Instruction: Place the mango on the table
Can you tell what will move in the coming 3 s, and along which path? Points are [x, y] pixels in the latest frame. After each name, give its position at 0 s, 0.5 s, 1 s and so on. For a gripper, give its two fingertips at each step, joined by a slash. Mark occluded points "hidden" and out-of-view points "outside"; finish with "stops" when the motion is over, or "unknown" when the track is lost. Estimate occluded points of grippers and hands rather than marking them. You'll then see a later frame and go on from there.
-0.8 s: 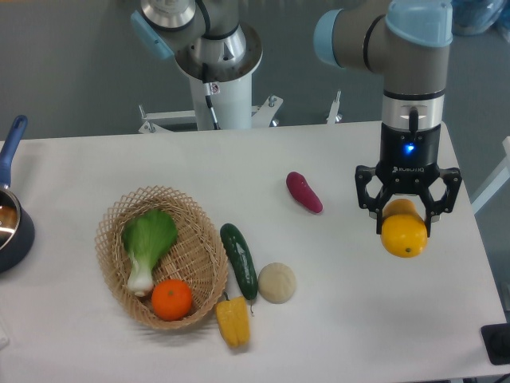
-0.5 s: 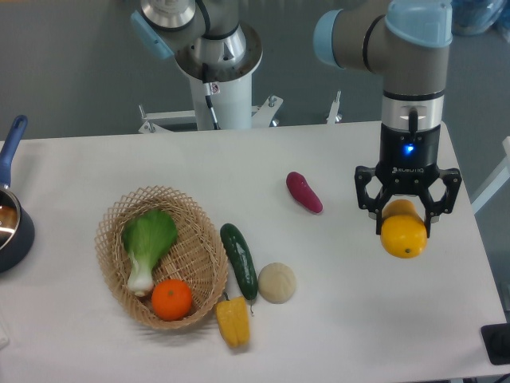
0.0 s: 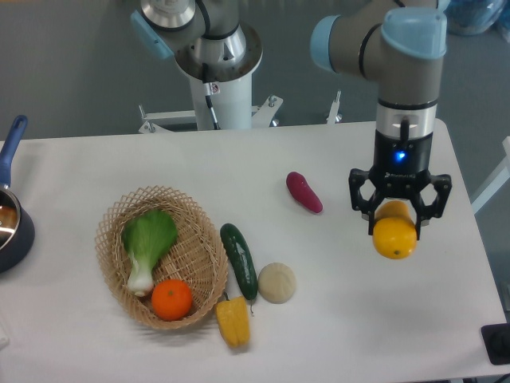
yellow mango: [394, 231] [385, 238] [375, 246] [368, 256] [363, 266] [361, 270] [358, 275]
gripper: [406, 237]/[382, 235] [394, 237]/[373, 231] [382, 249]/[365, 241] [380, 258]/[361, 252] [371, 265]/[353, 262] [369, 268]/[348, 264] [375, 271]/[344, 264]

